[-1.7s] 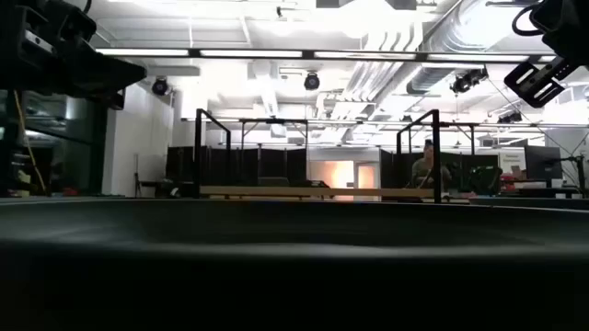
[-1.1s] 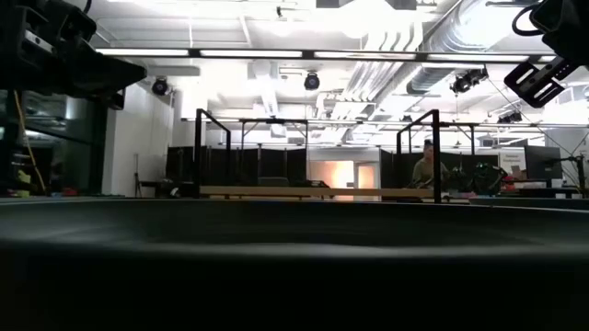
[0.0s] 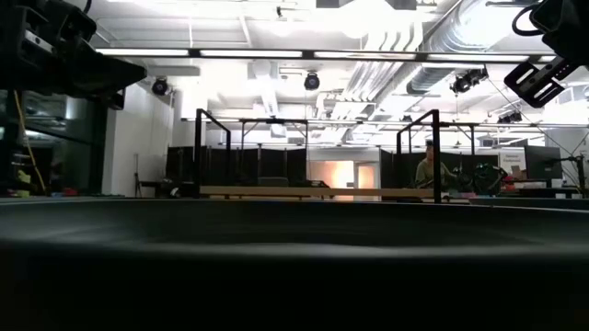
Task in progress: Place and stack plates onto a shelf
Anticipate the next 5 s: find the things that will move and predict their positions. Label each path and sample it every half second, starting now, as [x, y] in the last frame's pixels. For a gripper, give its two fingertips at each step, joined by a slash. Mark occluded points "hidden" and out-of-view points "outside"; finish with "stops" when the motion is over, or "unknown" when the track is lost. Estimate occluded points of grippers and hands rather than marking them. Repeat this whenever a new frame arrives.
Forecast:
robot's left gripper: [145, 74]/[145, 74] [145, 74]/[145, 74] [145, 74]/[145, 74] [145, 74]/[145, 74] [148, 77]/[148, 77] [149, 59]/[149, 59] [150, 47]/[150, 47] [150, 44]/[150, 44] [150, 45]/[150, 45] [150, 45]/[150, 45] [156, 53]/[156, 53]
robot's right gripper: outside outside outside [523, 18]/[523, 18] [479, 26]/[479, 26] [476, 7]/[476, 7] [422, 14]/[420, 23] [377, 92]/[384, 102] [379, 186]/[390, 188] [377, 221]/[386, 221] [361, 141]/[361, 141]

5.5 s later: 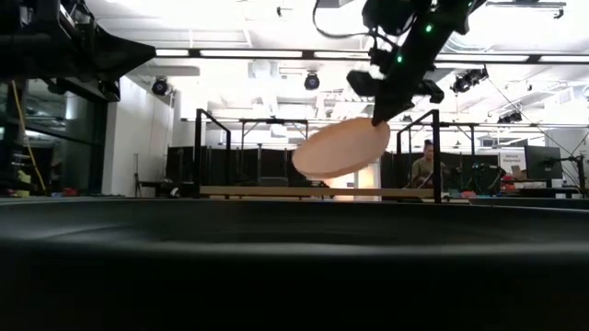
orange plate: [341, 148] [349, 160] [354, 168] [364, 181] [364, 181] [364, 181] [364, 181] [364, 181] [369, 181] [378, 182] [378, 182]
robot's right gripper: [375, 125]/[375, 125] [381, 138]/[381, 138] [383, 140]/[387, 140] [341, 111]/[348, 114] [295, 145]/[296, 145] [303, 170]/[303, 170] [321, 171]/[321, 171] [293, 163]/[293, 163] [328, 178]/[328, 178] [340, 178]/[340, 178] [332, 161]/[332, 161]

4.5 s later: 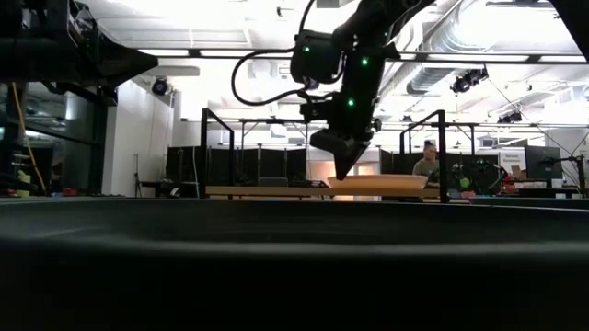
grey-green plate: hidden hidden hidden hidden hidden hidden hidden [72, 203] [188, 111] [257, 128] [277, 159]
robot's left gripper: [158, 62]/[158, 62] [157, 59]/[157, 59] [154, 54]/[154, 54] [155, 53]/[155, 52] [183, 37]/[172, 19] [121, 136]/[123, 124] [106, 207]/[113, 210] [102, 210]/[103, 211] [179, 55]/[179, 54] [277, 107]/[277, 107] [285, 166]/[285, 166]
robot's right gripper: [340, 178]/[340, 178] [332, 160]/[332, 160] [399, 136]/[399, 136] [362, 80]/[362, 80] [353, 77]/[353, 77] [350, 75]/[350, 75] [350, 75]/[350, 75] [351, 77]/[351, 77] [354, 85]/[354, 85] [352, 66]/[352, 66] [349, 47]/[349, 47]

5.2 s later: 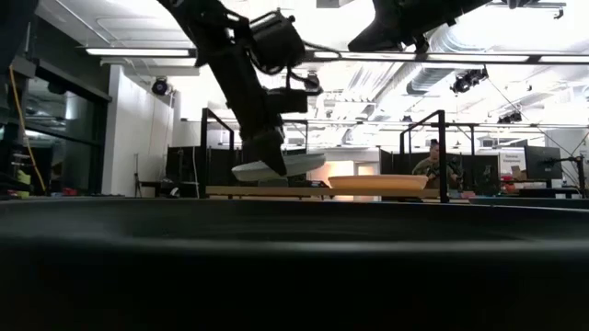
grey-green plate: [279, 167] [280, 177] [279, 180] [279, 180] [279, 180] [279, 180] [279, 174] [286, 144] [338, 134] [365, 158] [375, 169]
robot's left gripper: [283, 172]/[283, 173] [284, 178]/[284, 179] [272, 167]/[272, 173] [269, 147]/[267, 150] [268, 164]/[267, 166] [266, 175]/[265, 177] [270, 182]/[269, 183] [293, 142]/[293, 142] [341, 135]/[341, 135] [374, 163]/[374, 163] [376, 166]/[375, 168]
robot's right gripper: [349, 48]/[349, 48] [350, 50]/[350, 50] [350, 52]/[350, 52] [351, 55]/[351, 55] [351, 55]/[351, 55] [351, 55]/[351, 55] [351, 55]/[351, 55] [351, 54]/[351, 55] [352, 38]/[352, 38] [353, 32]/[353, 32] [353, 31]/[353, 31]

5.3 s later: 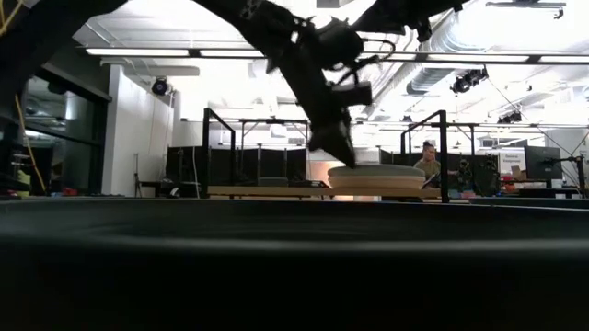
beige plate: hidden hidden hidden hidden hidden hidden hidden hidden [110, 123] [225, 109] [332, 109]
robot's left gripper: [355, 159]/[354, 164] [330, 128]/[330, 127] [281, 77]/[280, 71] [225, 27]/[224, 20] [224, 48]/[223, 41] [112, 87]/[98, 67] [37, 195]/[14, 191] [22, 226]/outside [79, 161]/[78, 161] [255, 65]/[255, 65] [305, 106]/[305, 106]
robot's right gripper: [352, 30]/[352, 30] [353, 36]/[353, 36] [355, 32]/[355, 32] [353, 30]/[353, 30] [353, 30]/[353, 30] [353, 30]/[353, 30] [353, 30]/[353, 30] [353, 31]/[353, 31] [353, 30]/[353, 30] [352, 20]/[352, 20] [353, 13]/[353, 13]

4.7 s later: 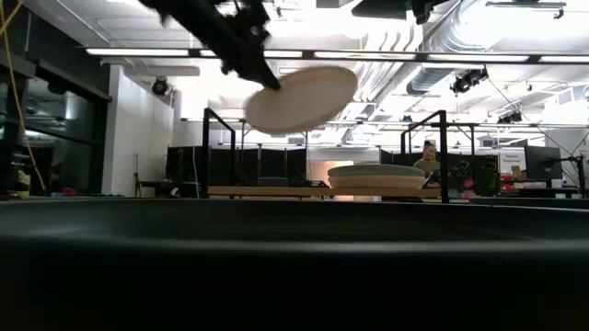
beige plate: [301, 99] [352, 115] [367, 144] [367, 151] [370, 156] [373, 165] stops
robot's left gripper: [278, 87]/[278, 87] [326, 107]/[326, 107] [336, 135]/[336, 135] [336, 141]/[337, 141] [338, 141]/[340, 141] [331, 135]/[337, 134] [312, 92]/[316, 87] [237, 31]/[235, 22] [224, 23]/[221, 13] [224, 33]/[221, 25] [224, 33]/[221, 23]
robot's right gripper: [352, 13]/[352, 13] [353, 13]/[353, 13] [353, 15]/[353, 15] [353, 15]/[353, 15] [353, 15]/[353, 15] [353, 18]/[353, 18] [355, 26]/[355, 26] [353, 23]/[353, 23] outside [442, 77]/[443, 87] [553, 164]/[556, 164]

